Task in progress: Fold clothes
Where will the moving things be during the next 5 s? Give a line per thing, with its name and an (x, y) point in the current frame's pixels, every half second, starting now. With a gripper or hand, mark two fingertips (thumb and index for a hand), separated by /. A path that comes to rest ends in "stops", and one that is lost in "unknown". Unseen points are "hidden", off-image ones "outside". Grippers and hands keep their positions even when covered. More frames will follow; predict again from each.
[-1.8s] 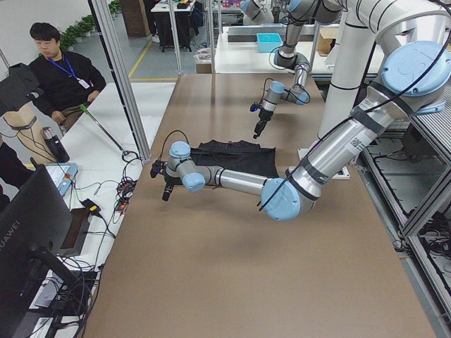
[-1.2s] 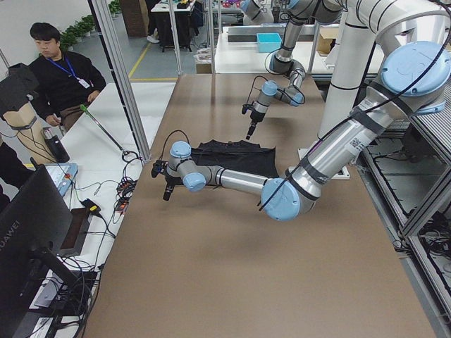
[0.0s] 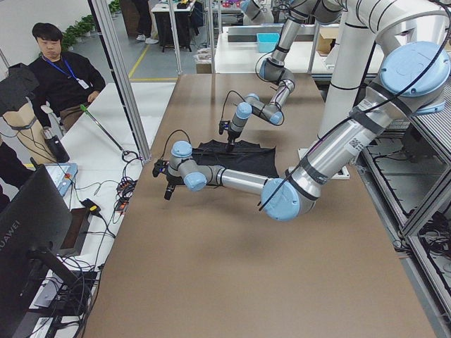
right gripper: (228, 151)/(230, 151) (227, 152)/(230, 152) (227, 153)/(230, 153) (227, 153)/(230, 154) (227, 152)/(230, 153) (229, 148)/(232, 148) (231, 142)/(234, 142) (240, 145)/(243, 145) (251, 150)/(254, 150) (258, 150)/(261, 150) (264, 149)/(267, 149)

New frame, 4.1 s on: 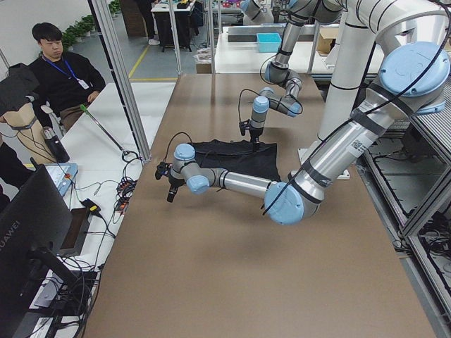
left gripper: (168, 201)/(171, 201) (169, 202)/(171, 202) (169, 204)/(171, 204) (169, 204)/(171, 204) (169, 204)/(171, 204) (169, 204)/(171, 204) (170, 204)/(172, 204) (176, 201)/(178, 201) (184, 197)/(188, 198) (193, 194)/(198, 194) (229, 187)/(231, 186)
right gripper: (254, 151)/(256, 151) (259, 150)/(262, 150) (265, 149)/(268, 149) (269, 148)/(272, 148) (269, 148)/(272, 148) (270, 145)/(273, 145) (272, 140)/(274, 140) (267, 136)/(269, 136) (258, 133)/(260, 134) (248, 130)/(251, 131) (245, 129)/(247, 130)
hand on the left: (51, 131)/(49, 137) (51, 131)/(49, 137) (51, 131)/(49, 137) (51, 131)/(49, 137) outside outside (63, 120)/(61, 125) stops

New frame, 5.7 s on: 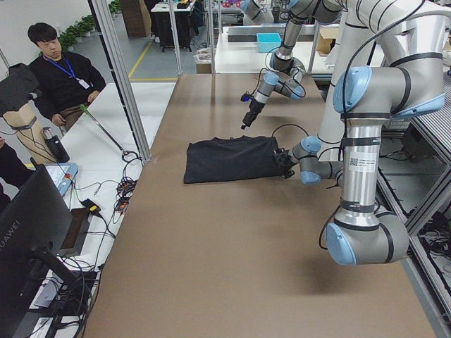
left gripper: (285, 178)/(283, 174) (286, 178)/(284, 174) (286, 178)/(284, 175) (286, 175)/(285, 172) (286, 172)/(285, 170) (286, 173)/(285, 171) (286, 173)/(285, 171) (286, 173)/(285, 171) (286, 173)/(285, 171) (286, 171)/(285, 169) (288, 164)/(286, 161)
right gripper: (241, 128)/(244, 130) (242, 129)/(244, 130) (243, 129)/(245, 131) (244, 130)/(246, 131) (246, 131)/(248, 132) (252, 133)/(255, 135) (256, 137)/(260, 138) (260, 141)/(264, 142) (262, 141)/(264, 142) (264, 140)/(266, 140) (268, 133)/(270, 134)
hand on the right: (90, 95)/(88, 101) (80, 76)/(77, 77) (70, 56)/(67, 52) (64, 48)/(61, 42) stops

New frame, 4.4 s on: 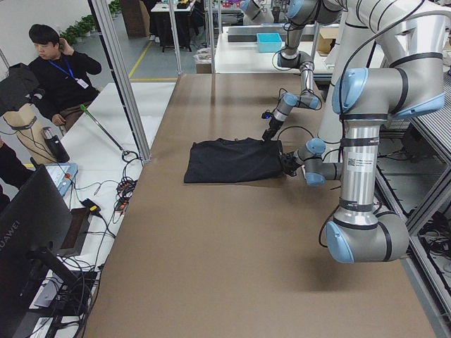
black T-shirt: (235, 161) (239, 158) (242, 156) (246, 154) (240, 154) (234, 154) (230, 156) (226, 157) stops
left gripper: (286, 173)/(285, 171) (287, 166)/(286, 164) (288, 158)/(287, 156) (290, 150)/(288, 148) (271, 148)/(270, 145) (252, 145)/(251, 143) (236, 154)/(234, 152) (220, 162)/(218, 160) (211, 167)/(209, 165) stops
right gripper: (263, 142)/(265, 142) (267, 135)/(269, 136) (271, 129)/(273, 129) (275, 122)/(277, 123) (259, 121)/(261, 121) (241, 120)/(243, 121) (227, 127)/(229, 128) (213, 135)/(215, 135) (206, 138)/(208, 139) (206, 137)/(208, 138) (211, 137)/(214, 137)
hand on the left: (65, 120)/(62, 125) (66, 120)/(63, 126) (67, 121)/(65, 126) (68, 122)/(66, 127) (67, 97)/(64, 96) (67, 72)/(63, 66) (77, 84)/(73, 82) (87, 95)/(84, 98) (91, 102)/(89, 108) (87, 105)/(86, 111) (87, 104)/(88, 110)
hand on the right: (61, 46)/(59, 40) (63, 48)/(61, 42) (65, 49)/(63, 43) (67, 51)/(65, 44) (82, 71)/(80, 70) (97, 92)/(94, 96) (97, 93)/(94, 97) stops

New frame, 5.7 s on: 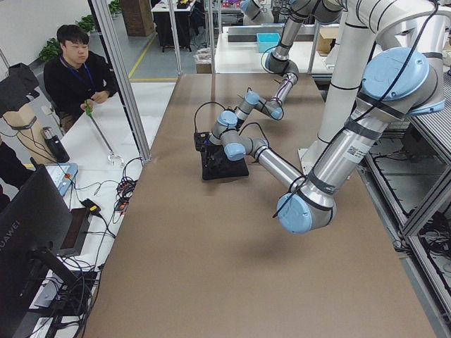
black T-shirt: (223, 158) (222, 156) (220, 154) (217, 151) stops
green-handled reacher tool: (101, 133) (101, 132) (98, 128) (92, 123) (94, 120) (100, 118) (92, 101) (84, 84) (79, 74) stops
left gripper: (211, 168)/(209, 166) (208, 168)/(206, 166) (207, 168)/(205, 166) (207, 168)/(205, 166) (202, 176)/(203, 174) (194, 186)/(199, 185) (192, 187)/(197, 186) (189, 188)/(194, 187) (192, 188)/(197, 187) (196, 193)/(201, 192) (186, 213)/(189, 212)
right gripper: (221, 136)/(223, 137) (208, 133)/(210, 134) (199, 131)/(202, 132) (195, 129)/(197, 131) (197, 126)/(199, 128) (202, 123)/(205, 123) (205, 114)/(208, 114) (208, 104)/(211, 104) (211, 98)/(214, 98) (212, 95)/(215, 95) (212, 87)/(215, 87)

